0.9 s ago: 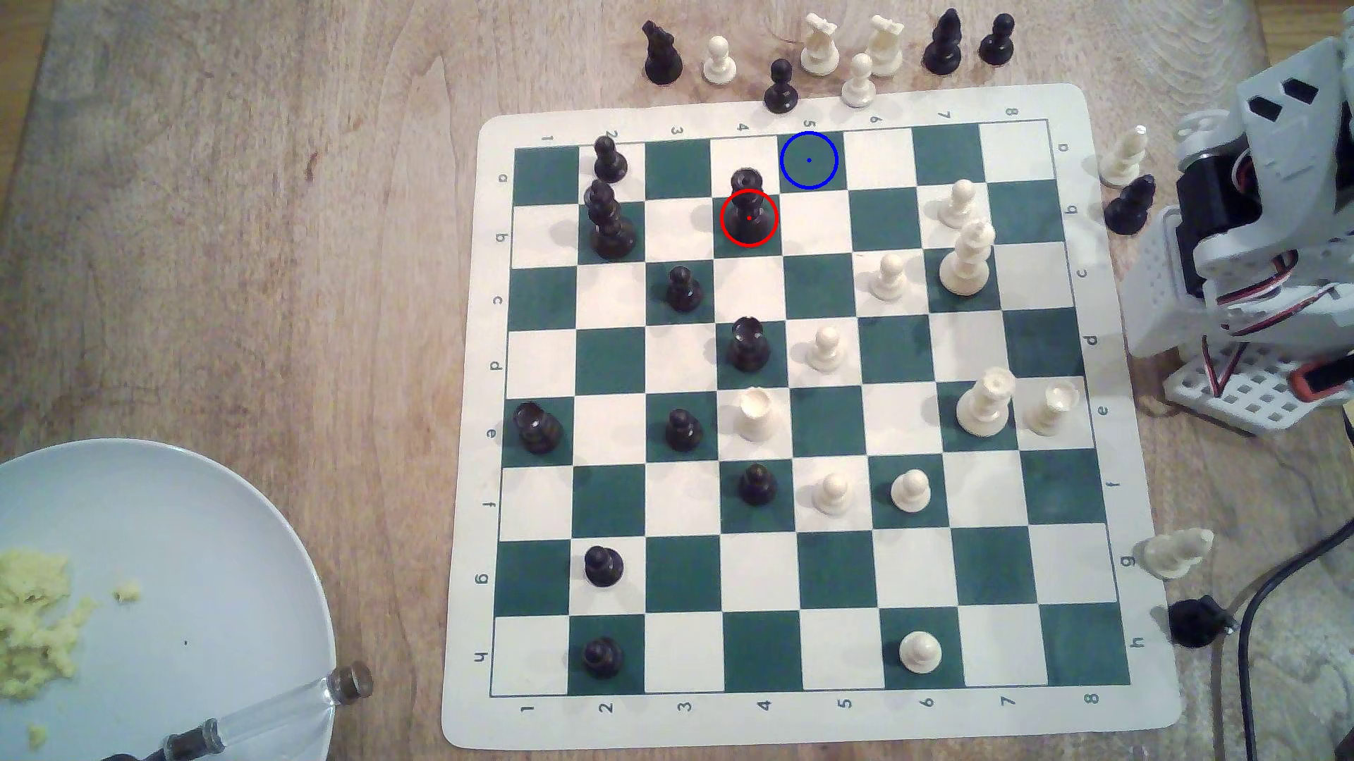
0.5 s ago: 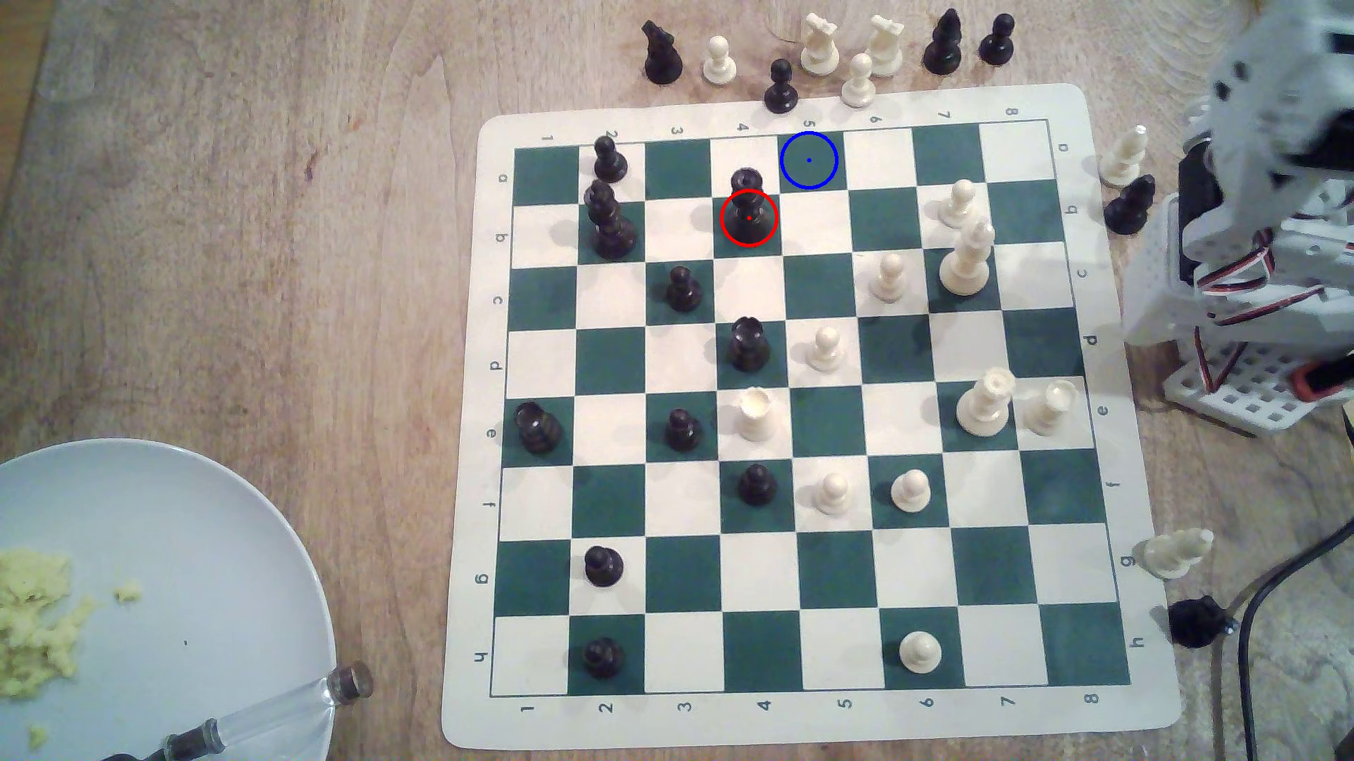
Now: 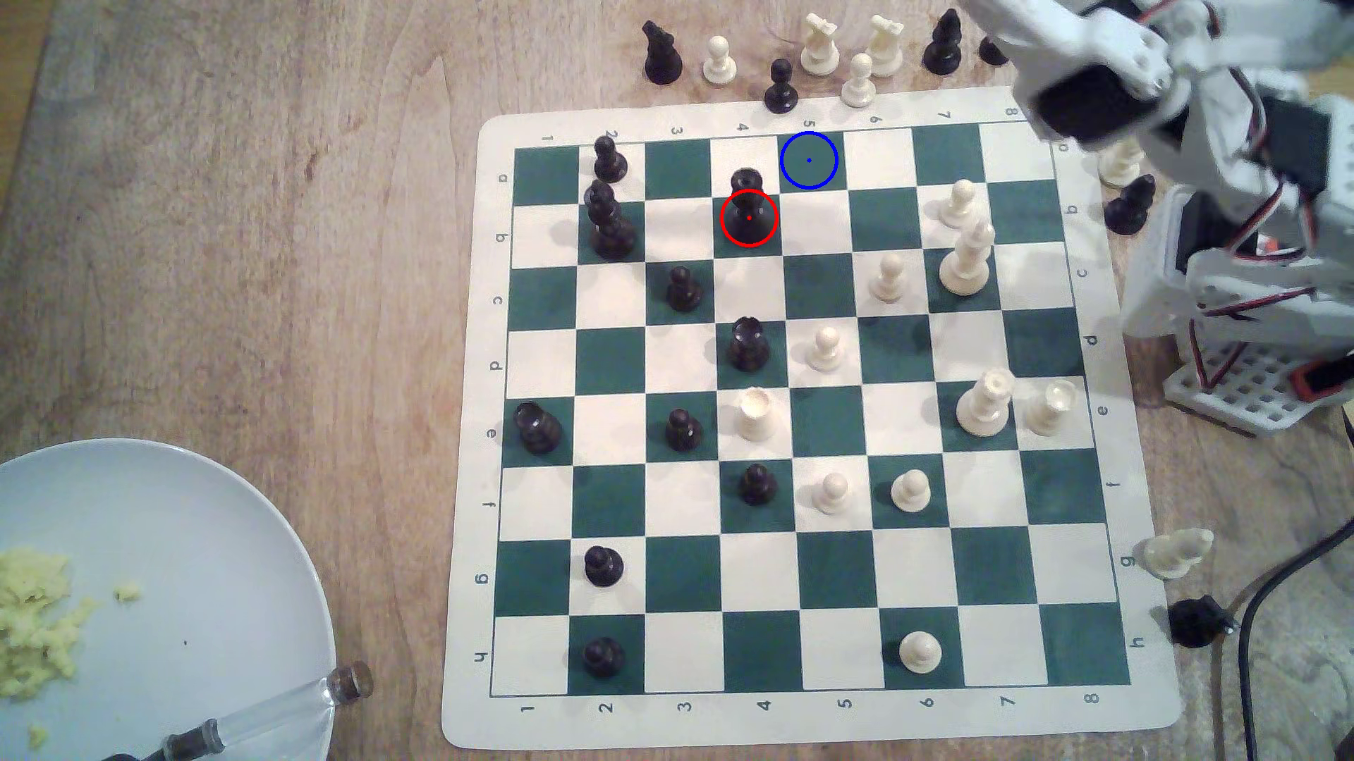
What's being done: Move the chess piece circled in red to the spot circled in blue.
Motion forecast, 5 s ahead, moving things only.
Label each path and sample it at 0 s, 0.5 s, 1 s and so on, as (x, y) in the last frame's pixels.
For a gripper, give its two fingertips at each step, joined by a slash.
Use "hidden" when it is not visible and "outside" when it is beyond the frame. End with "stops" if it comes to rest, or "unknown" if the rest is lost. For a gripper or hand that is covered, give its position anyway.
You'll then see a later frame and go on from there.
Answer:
gripper: outside (775, 93)/(775, 92) (802, 142)/(803, 141) (769, 165)/(781, 131) (750, 184)/(764, 147) (735, 189)/(750, 154) (739, 207)/(753, 172) (736, 209)/(749, 174) (734, 215)/(747, 181) (737, 227)/(749, 193) (738, 224)/(746, 200)

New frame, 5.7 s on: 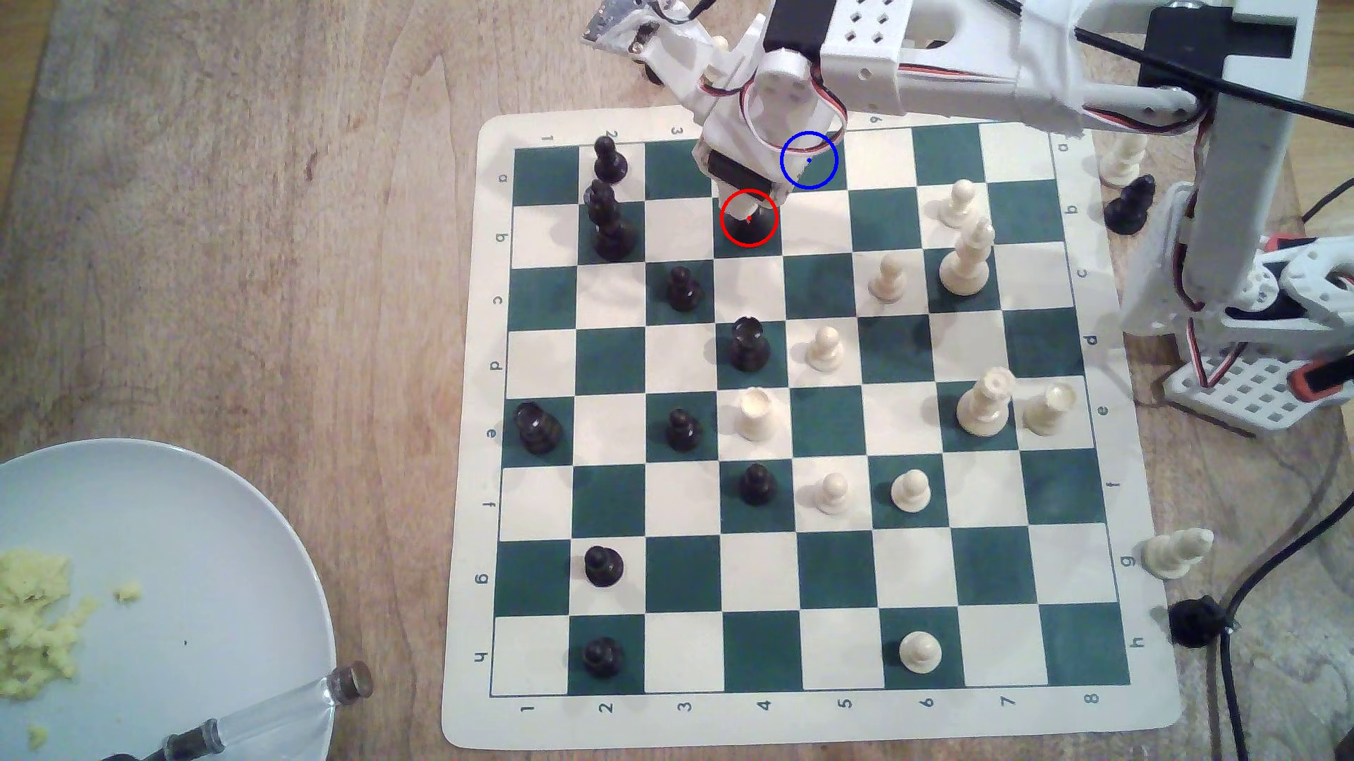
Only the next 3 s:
black chess queen: (747, 205) (768, 185) (789, 164) (807, 146) stops
gripper: (740, 225)/(744, 210) (747, 224)/(752, 210) (757, 193)/(762, 179) (798, 158)/(803, 144) (804, 146)/(810, 133) (802, 155)/(808, 142) (800, 153)/(818, 116)

